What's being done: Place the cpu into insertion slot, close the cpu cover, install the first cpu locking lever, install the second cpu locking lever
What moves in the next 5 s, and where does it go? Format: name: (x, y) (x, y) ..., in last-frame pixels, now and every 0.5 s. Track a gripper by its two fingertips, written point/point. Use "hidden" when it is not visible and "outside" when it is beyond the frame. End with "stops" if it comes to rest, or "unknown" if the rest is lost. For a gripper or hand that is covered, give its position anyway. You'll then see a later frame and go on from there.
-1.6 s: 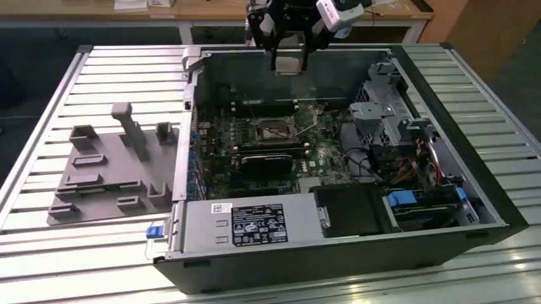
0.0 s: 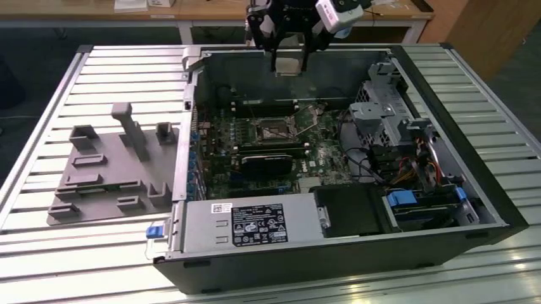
silver CPU chip: (287, 66) (286, 70) (285, 74) (284, 78) (283, 81) (282, 85) (281, 89) (281, 92) (281, 95) stops
gripper: (299, 75)/(274, 75) (298, 79)/(274, 79) (296, 82)/(272, 83) (295, 86)/(271, 87) (294, 89)/(271, 90) (293, 93)/(270, 93) (292, 96)/(270, 96) (292, 99)/(269, 99) (291, 102)/(269, 102) (292, 104)/(269, 103) (292, 107)/(270, 104)

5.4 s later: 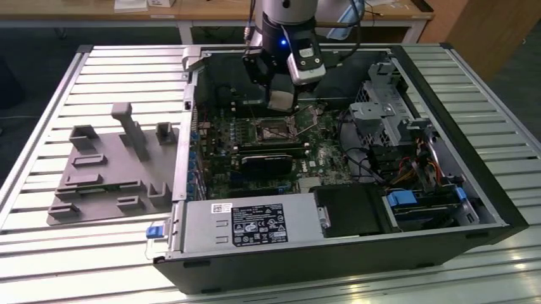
gripper: (292, 108)/(270, 104) (293, 110)/(271, 104) (293, 111)/(272, 104) (293, 112)/(273, 104) (293, 113)/(274, 104) (293, 114)/(275, 104) (293, 116)/(276, 105) (293, 117)/(277, 105) (292, 119)/(278, 106) stops

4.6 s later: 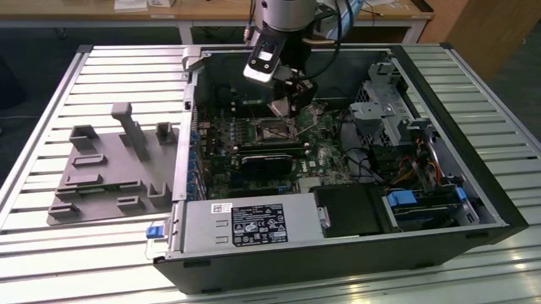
silver CPU chip: (281, 107) (282, 109) (282, 110) (282, 111) (282, 113) (282, 115) (281, 118) stops
gripper: (292, 120)/(280, 106) (291, 122)/(281, 107) (290, 123)/(282, 108) (289, 126)/(283, 111) (288, 128)/(282, 112) (287, 130)/(282, 115) (287, 132)/(282, 117) stops

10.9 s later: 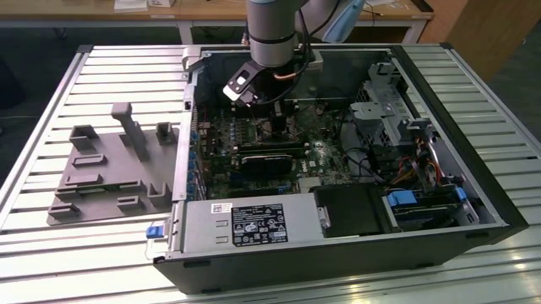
gripper: (276, 140)/(273, 127) (276, 140)/(273, 127) (276, 141)/(273, 126) (276, 141)/(273, 125) (276, 139)/(273, 123) (277, 135)/(274, 119) (277, 133)/(274, 117) (277, 132)/(274, 117) (276, 130)/(275, 120) (276, 127)/(275, 123) (276, 125)/(276, 125)

